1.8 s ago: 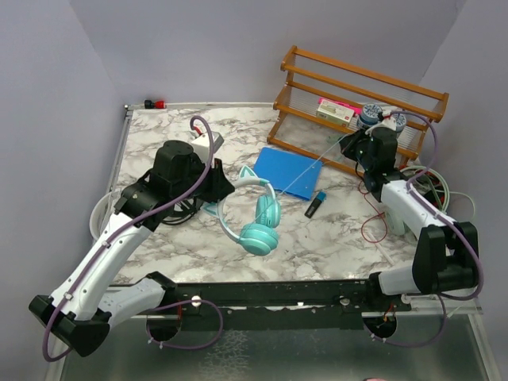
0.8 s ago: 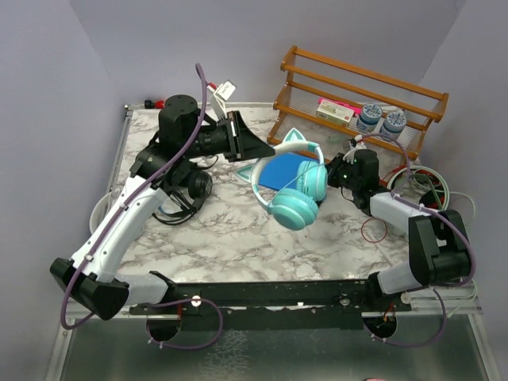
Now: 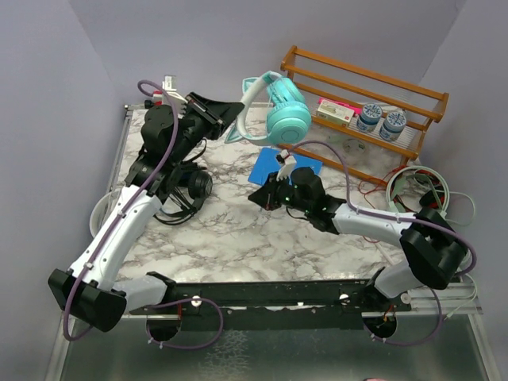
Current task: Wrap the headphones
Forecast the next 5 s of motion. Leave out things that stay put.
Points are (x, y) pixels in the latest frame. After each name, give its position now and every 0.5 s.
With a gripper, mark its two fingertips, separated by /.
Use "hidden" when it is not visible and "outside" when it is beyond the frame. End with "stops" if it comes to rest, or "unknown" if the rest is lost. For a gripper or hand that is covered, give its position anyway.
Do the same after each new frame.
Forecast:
teal cat-ear headphones: (274, 110) (238, 119) (226, 146) (246, 189) (251, 213) (251, 220) (251, 221) (251, 221) (252, 221) (253, 225) (254, 230)
robot's left gripper: (240, 106)/(242, 103) (189, 118)/(190, 115) (185, 147)/(188, 144) (208, 179)/(212, 177) (218, 208)/(221, 207) (219, 220)/(223, 219) (222, 222)/(226, 221) (223, 219)/(226, 218) (216, 205)/(219, 205) (227, 200)/(229, 201) (232, 206)/(235, 208)
robot's right gripper: (249, 197)/(249, 197) (224, 221)/(224, 221) (241, 210)/(241, 210) (265, 198)/(265, 198) (282, 216)/(282, 216) (273, 217)/(273, 217) (270, 219)/(270, 219) (262, 214)/(262, 214) (272, 207)/(272, 207) (267, 195)/(269, 193) (264, 193)/(268, 189)

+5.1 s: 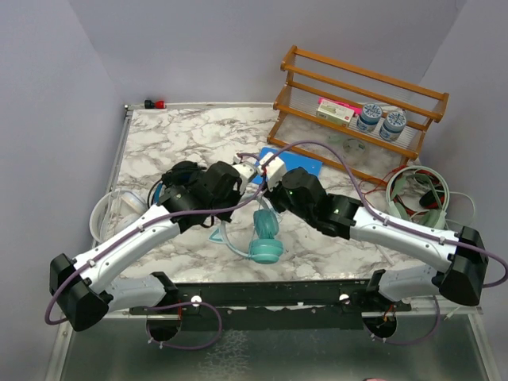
teal cat-ear headphones: (254, 231) (259, 221) (269, 210) (278, 192) (274, 171) (268, 165) (263, 168) (257, 164) (253, 161) (256, 167) (262, 179)
robot's left gripper: (233, 206)/(235, 208) (240, 194)/(242, 196) (249, 187)/(252, 188) (255, 170)/(258, 171) (248, 149)/(251, 150) (239, 154)/(242, 154) (233, 156)/(236, 155) (228, 159)/(230, 159) (223, 159)/(226, 158) (228, 166)/(231, 165) (232, 174)/(235, 174)
robot's right gripper: (265, 190)/(269, 186) (275, 199)/(280, 195) (275, 203)/(285, 195) (273, 201)/(280, 194) (269, 211)/(269, 211) (259, 223)/(259, 222) (254, 205)/(255, 203) (248, 192)/(251, 190) (241, 176)/(245, 180) (244, 168)/(249, 180) (243, 162)/(248, 173)

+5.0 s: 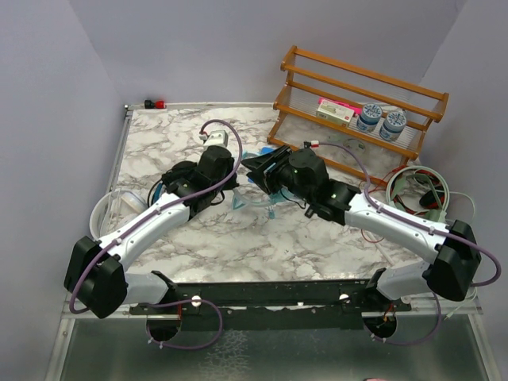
teal cat-ear headphones: (262, 179) (259, 190) (255, 201) (251, 209) (245, 195) (243, 174) (240, 165) stops
robot's left gripper: (233, 174)/(235, 174) (235, 182)/(238, 182) (233, 185)/(236, 185) (220, 210)/(223, 210) (213, 193)/(216, 192) (206, 159)/(225, 153) (204, 183)/(229, 177) (188, 180)/(215, 177) (165, 188)/(192, 184) (165, 177)/(192, 176) (166, 176)/(193, 176)
robot's right gripper: (243, 162)/(248, 173) (247, 161)/(254, 170) (267, 158)/(280, 160) (276, 170)/(290, 169) (278, 182)/(294, 176) (284, 181)/(308, 174) (306, 171)/(335, 171) (337, 169)/(365, 172) (343, 181)/(370, 182) (348, 176)/(375, 178) (347, 175)/(373, 177)

